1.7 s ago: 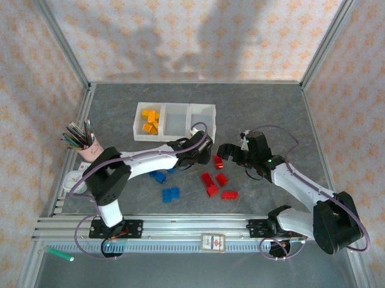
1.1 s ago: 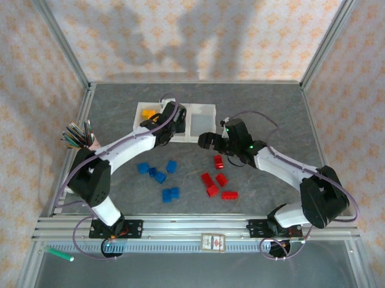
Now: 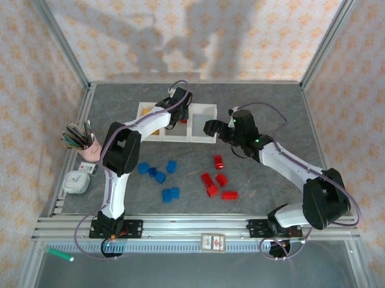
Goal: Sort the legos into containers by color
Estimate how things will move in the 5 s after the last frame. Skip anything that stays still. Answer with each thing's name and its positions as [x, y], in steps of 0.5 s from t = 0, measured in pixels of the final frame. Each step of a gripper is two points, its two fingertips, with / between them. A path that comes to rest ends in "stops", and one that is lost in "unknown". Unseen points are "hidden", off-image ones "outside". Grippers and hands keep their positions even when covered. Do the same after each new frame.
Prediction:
left gripper: [175, 118]/[187, 119] [188, 132]/[199, 133] [206, 154]/[218, 155] [214, 165]/[226, 166] [215, 166]/[224, 167] [211, 163]/[219, 165] [206, 157]/[214, 159] [193, 144]/[203, 145] [181, 130]/[191, 132] [175, 124]/[186, 125] [183, 139]/[194, 142]
right gripper: [205, 131]/[212, 136] [216, 143]/[224, 147] [227, 151]/[234, 155] [233, 154]/[240, 159] [233, 154]/[241, 159] [231, 151]/[239, 156] [229, 146]/[236, 151] [220, 144]/[227, 149] [211, 142]/[218, 147] [208, 141]/[216, 145] [215, 145]/[223, 150]

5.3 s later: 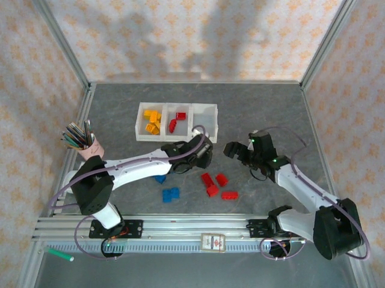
small red brick: [221, 179] [221, 179] hidden hidden hidden hidden hidden [182, 124] hidden [181, 125] [181, 125]
long red brick: [229, 195] [229, 195] [229, 195] [230, 198] [232, 202] stops
left gripper: [196, 162]/[206, 167] [208, 177]/[218, 182] [216, 182]/[225, 187] [217, 181]/[225, 186] [209, 171]/[217, 175] [197, 153]/[205, 157] [189, 140]/[198, 143] [180, 126]/[191, 128] [176, 126]/[188, 127] [186, 155]/[197, 157] [200, 178]/[212, 179]
right gripper: [224, 153]/[232, 158] [232, 159]/[239, 164] [237, 160]/[244, 165] [238, 159]/[245, 165] [235, 158]/[242, 163] [227, 155]/[234, 160] [218, 150]/[226, 155] [210, 145]/[218, 150] [212, 143]/[221, 147] [220, 153]/[228, 157] [224, 159]/[232, 163]

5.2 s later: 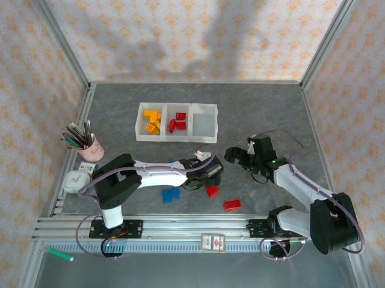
long red brick: hidden hidden hidden [200, 179] hidden hidden hidden hidden hidden hidden [176, 122]
left gripper: [205, 181]/[217, 182] [205, 181]/[215, 182] [204, 181]/[213, 181] [200, 180]/[208, 180] [188, 160]/[196, 161] [180, 130]/[188, 130] [179, 121]/[188, 123] [178, 129]/[189, 130] [185, 147]/[196, 150] [196, 169]/[205, 172] [206, 191]/[215, 195]
right gripper: [225, 158]/[233, 163] [225, 158]/[233, 163] [226, 158]/[233, 163] [225, 158]/[233, 163] [217, 155]/[225, 159] [210, 149]/[218, 153] [212, 146]/[220, 151] [216, 147]/[224, 152] [220, 151]/[228, 156] [224, 156]/[231, 160] [227, 160]/[235, 165]

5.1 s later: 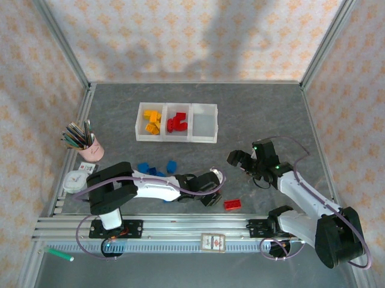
long red brick: [232, 205] [232, 205] [232, 205] [232, 205] [232, 205] [232, 205] [232, 205] [232, 205] [232, 205] [233, 205] [222, 187]
left gripper: [208, 195]/[217, 200] [199, 179]/[208, 184] [191, 164]/[199, 168] [179, 125]/[187, 126] [177, 120]/[187, 121] [178, 127]/[189, 129] [195, 164]/[207, 168] [212, 200]/[224, 206] [223, 208]/[232, 214] [226, 206]/[233, 212] [214, 191]/[221, 197]
right gripper: [228, 161]/[235, 166] [222, 156]/[230, 161] [217, 152]/[224, 156] [206, 141]/[214, 145] [204, 138]/[213, 143] [208, 139]/[217, 143] [219, 148]/[227, 152] [229, 156]/[236, 161] [230, 155]/[238, 160] [230, 154]/[238, 159] [228, 152]/[235, 156]

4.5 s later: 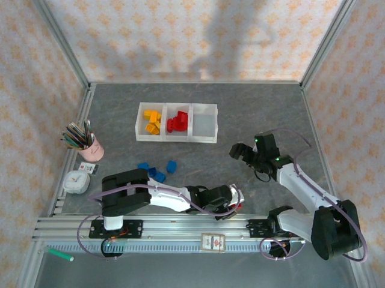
long red brick: [233, 205] [222, 187] [215, 176] hidden hidden [178, 121] stops
left gripper: [226, 206]/[233, 212] [214, 191]/[221, 197] [203, 174]/[210, 179] [192, 154]/[201, 157] [181, 133]/[192, 135] [169, 126]/[180, 127] [156, 148]/[166, 146] [148, 159]/[157, 155] [144, 162]/[154, 157] stops
right gripper: [230, 154]/[238, 159] [228, 152]/[235, 156] [223, 148]/[231, 153] [216, 144]/[224, 149] [208, 140]/[216, 145] [200, 141]/[208, 145] [183, 153]/[192, 155] [165, 163]/[176, 163] [166, 166]/[177, 168] [169, 170]/[179, 172] [169, 172]/[178, 175]

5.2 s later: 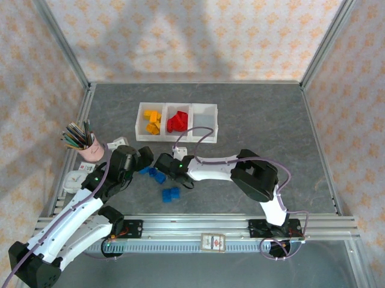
left gripper: [142, 164]/[152, 159] [146, 158]/[156, 154] [156, 150]/[166, 146] [158, 146]/[168, 143] [150, 149]/[160, 145] [141, 155]/[151, 151] [133, 161]/[143, 156] [132, 162]/[142, 157] [132, 162]/[142, 157] [133, 162]/[143, 156] [136, 160]/[146, 155]
right gripper: [169, 173]/[177, 176] [184, 151]/[192, 153] [196, 127]/[204, 129] [197, 119]/[208, 121] [183, 136]/[194, 138] [168, 159]/[179, 158] [153, 182]/[164, 179] [155, 182]/[164, 178] [156, 182]/[165, 178] [159, 178]/[167, 174] [172, 158]/[180, 155]

